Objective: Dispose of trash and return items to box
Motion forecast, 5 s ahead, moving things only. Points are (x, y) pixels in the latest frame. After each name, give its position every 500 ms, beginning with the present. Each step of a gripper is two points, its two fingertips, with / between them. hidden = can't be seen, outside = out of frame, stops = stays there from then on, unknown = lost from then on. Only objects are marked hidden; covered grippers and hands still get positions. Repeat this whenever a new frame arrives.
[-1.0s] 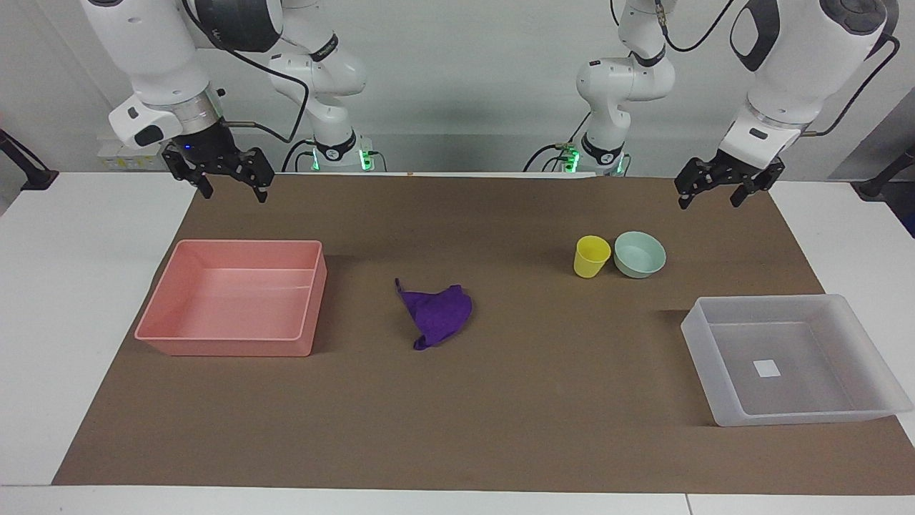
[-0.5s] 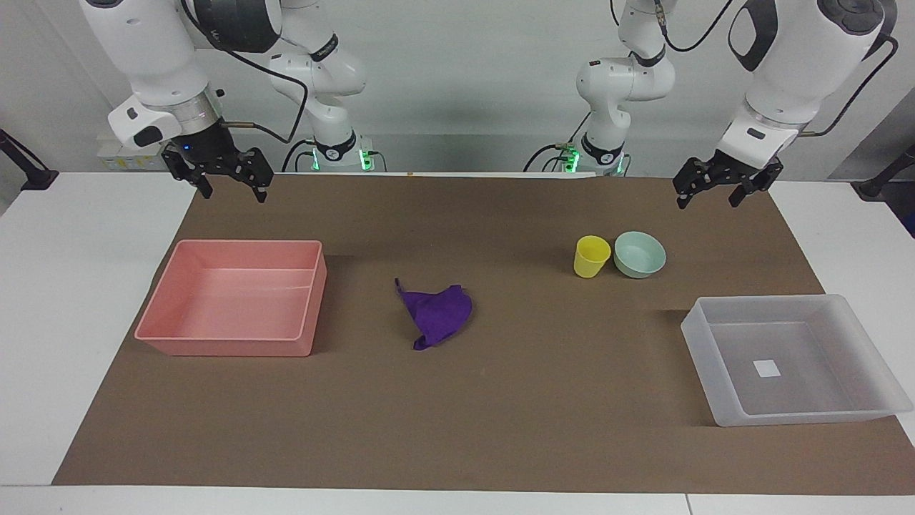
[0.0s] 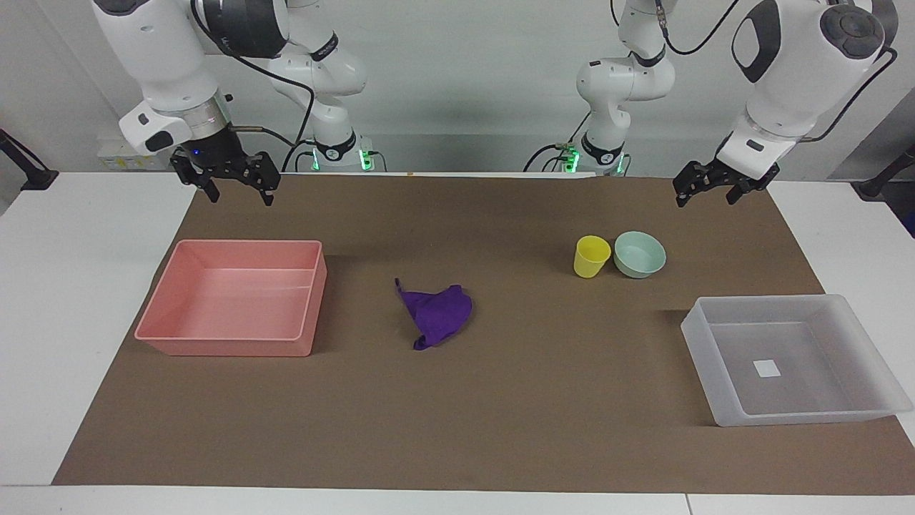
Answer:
purple cloth: (436, 312) (436, 312) (436, 312) (437, 314) (437, 316) (424, 310) (354, 271) (296, 256) (242, 271) (254, 296) (261, 299)
pale green bowl: (639, 253) (639, 253) (639, 253) (639, 253) (644, 250) (666, 258) (756, 312) (788, 344) (770, 365) (763, 368) (762, 368)
robot's left gripper: (682, 203)/(728, 200) (651, 231)/(690, 232) (651, 248)/(685, 252) (644, 255)/(667, 258) (664, 255)/(665, 255) (742, 248)/(743, 248) (809, 328)/(810, 328) (789, 353)/(790, 353) (777, 355)/(790, 351) (749, 288)/(784, 284) (632, 247)/(669, 252)
robot's right gripper: (217, 198)/(268, 201) (290, 248)/(338, 250) (387, 301)/(430, 299) (421, 316)/(459, 314) (430, 315)/(444, 316) (425, 291)/(429, 291) (341, 249)/(345, 250) (238, 249)/(242, 250) (234, 269)/(238, 269) (244, 292)/(255, 292) (219, 286)/(263, 286)

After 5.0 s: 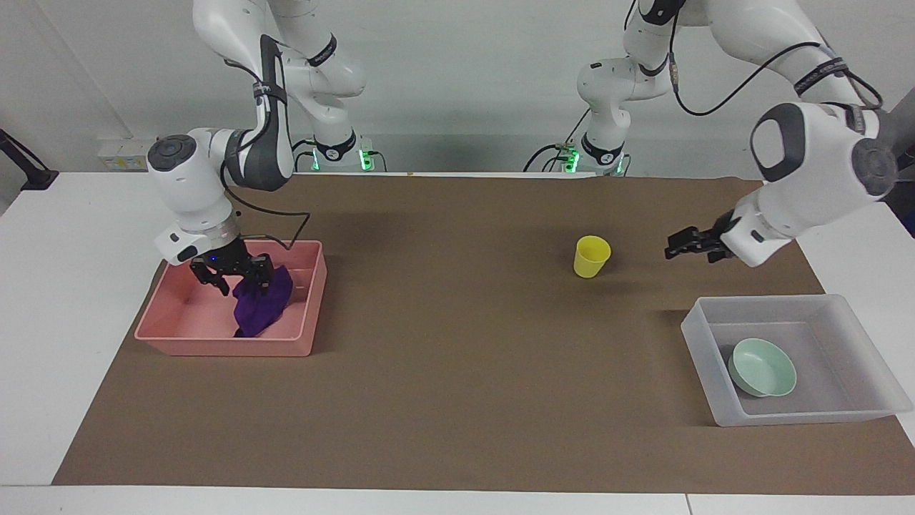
yellow cup: (590, 256) (590, 256) (590, 253) (630, 253) (685, 283) (759, 344) (764, 364) stops
robot's left gripper: (625, 246)/(662, 251) (584, 251)/(615, 255) (602, 257)/(604, 257) (679, 255)/(680, 255) (776, 296)/(777, 295) (780, 348)/(781, 348) (771, 353)/(789, 349) (771, 309)/(812, 303) (734, 224)/(785, 221) (678, 206)/(726, 206) (694, 201)/(743, 200)
robot's right gripper: (218, 284)/(262, 284) (255, 258)/(298, 265) (235, 219)/(282, 228) (207, 180)/(258, 186) (206, 182)/(258, 186) stops

